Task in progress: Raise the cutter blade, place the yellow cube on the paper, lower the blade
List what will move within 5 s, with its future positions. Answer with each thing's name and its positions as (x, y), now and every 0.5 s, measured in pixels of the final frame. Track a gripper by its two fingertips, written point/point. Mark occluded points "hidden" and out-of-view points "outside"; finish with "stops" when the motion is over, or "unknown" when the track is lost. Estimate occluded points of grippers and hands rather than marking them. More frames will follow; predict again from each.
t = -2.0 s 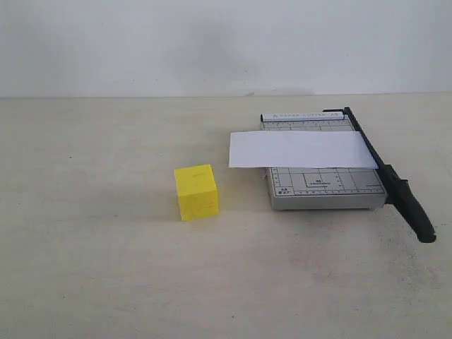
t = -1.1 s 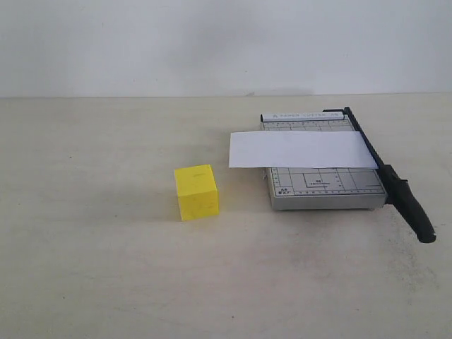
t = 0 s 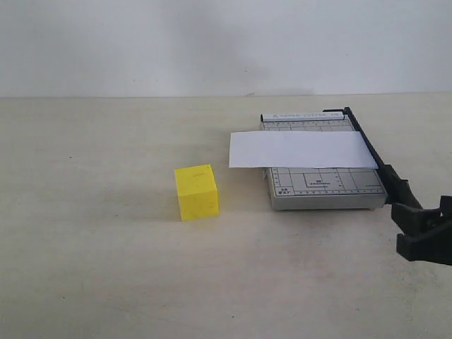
black cutter blade with handle: (393, 179) (393, 179) (393, 179) (403, 144) (408, 123) (408, 119) stops
robot's right gripper: (402, 206)/(450, 199) (396, 207)/(445, 200) (408, 223)/(424, 223) (415, 193)/(431, 192) (436, 100)/outside (424, 97)/outside outside outside outside outside outside

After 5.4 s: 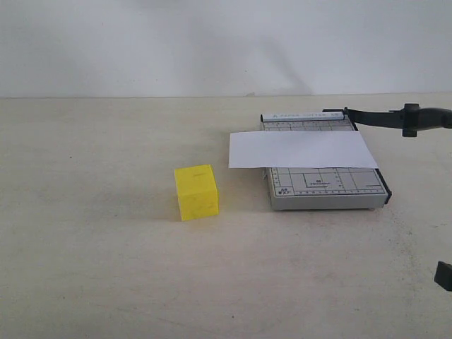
white paper strip: (302, 150) (302, 150) (302, 150) (302, 150) (302, 150) (302, 150) (312, 150) (329, 150) (333, 147) stops
robot's left gripper: outside outside (114, 146)/(117, 147) (240, 103)/(243, 103) (300, 119)/(303, 120) (303, 138)/(305, 139) (302, 150)/(305, 151) (326, 152)/(328, 153) (334, 144)/(336, 144) (314, 115)/(317, 116) (132, 144)/(135, 144)

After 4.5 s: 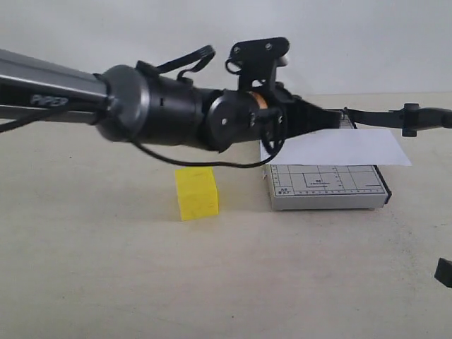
yellow cube: (196, 192) (196, 192) (196, 192) (196, 192) (196, 192) (196, 192) hidden (214, 135) (308, 100) (343, 104) (345, 122)
robot's left gripper: (314, 115)/(317, 116) (132, 144)/(135, 144) (159, 160)/(163, 160) (174, 180)/(244, 186) (178, 151)/(245, 151) (184, 174)/(240, 174) (183, 178)/(223, 179) (201, 113)/(241, 134) (305, 87)/(345, 116) (360, 59)/(399, 86) (352, 105)/(384, 132)

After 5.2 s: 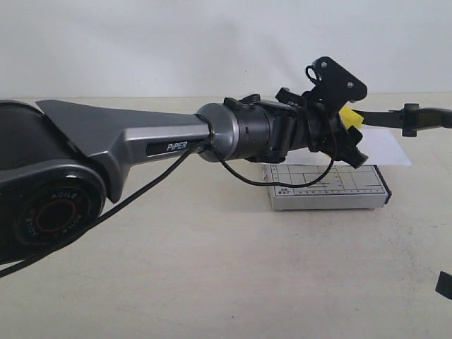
yellow cube: (336, 132) (332, 136) (335, 138) (333, 139) stops
robot's left gripper: (340, 107)/(371, 133) (335, 112)/(366, 137) (339, 114)/(367, 141) (337, 106)/(374, 144) (326, 19)/(361, 38) (318, 36)/(321, 35) (362, 92)/(366, 92) (216, 94)/(220, 96) (18, 102)/(22, 102) outside outside

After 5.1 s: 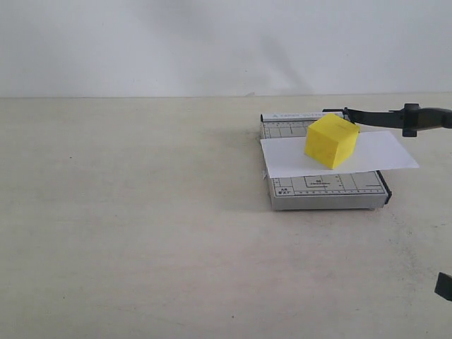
black cutter blade with handle: (408, 119) (408, 119) (408, 119) (408, 119) (408, 119) (408, 119) (404, 137) (399, 156) (395, 172) (395, 170) (400, 155)
white paper strip: (337, 154) (337, 154) (337, 154) (337, 154) (337, 154) (337, 154) (337, 154) (337, 155) (335, 156) (328, 157) (319, 156)
robot's right gripper: outside outside outside outside outside (444, 97)/outside (439, 112)/outside (423, 186)/(440, 186) (423, 206)/(439, 206) (416, 229)/(432, 229) (436, 178)/outside

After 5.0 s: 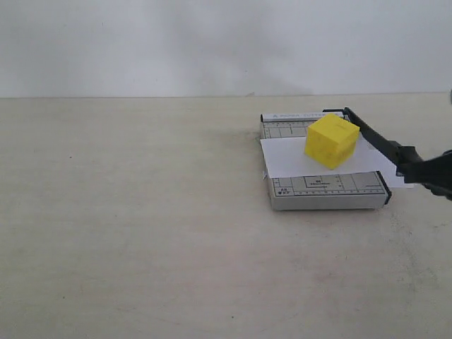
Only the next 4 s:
robot's right gripper: (436, 178)/outside outside outside outside outside outside outside stops

